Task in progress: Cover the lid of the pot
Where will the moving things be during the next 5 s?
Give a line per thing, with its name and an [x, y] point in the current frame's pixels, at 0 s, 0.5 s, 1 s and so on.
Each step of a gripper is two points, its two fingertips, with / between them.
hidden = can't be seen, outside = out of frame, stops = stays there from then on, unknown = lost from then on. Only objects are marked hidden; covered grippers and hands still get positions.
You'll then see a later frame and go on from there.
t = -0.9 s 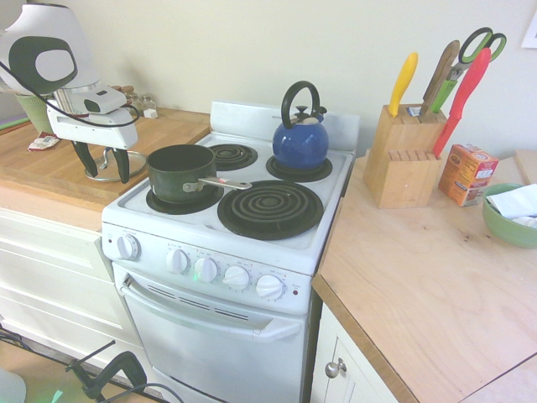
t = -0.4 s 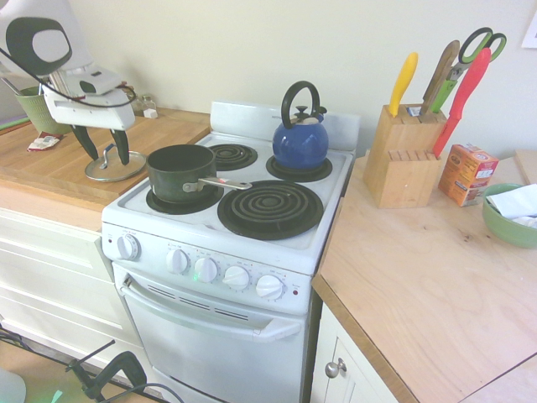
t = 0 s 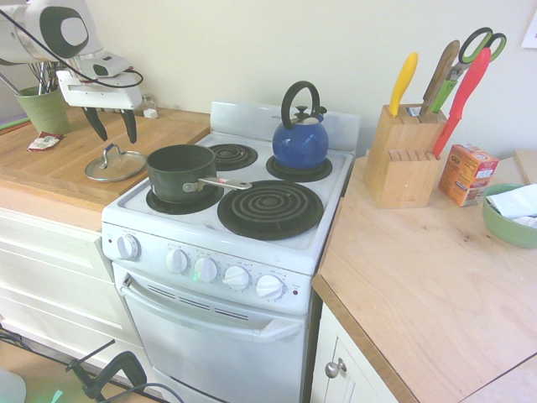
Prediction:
glass pot lid: [116, 165] [116, 165] [116, 165] [116, 165] [116, 165] [117, 157] [120, 133] [144, 125] [175, 141] [181, 147] [180, 151]
gripper: [132, 141]/[107, 138] [139, 153]/[114, 152] [135, 153]/[110, 152] [129, 155]/[111, 155] [120, 155]/[112, 155] [116, 154]/[116, 154] [117, 122]/[117, 122] [146, 110]/[146, 110] [173, 126]/[173, 126] [181, 132]/[181, 132] [178, 138]/[178, 138]

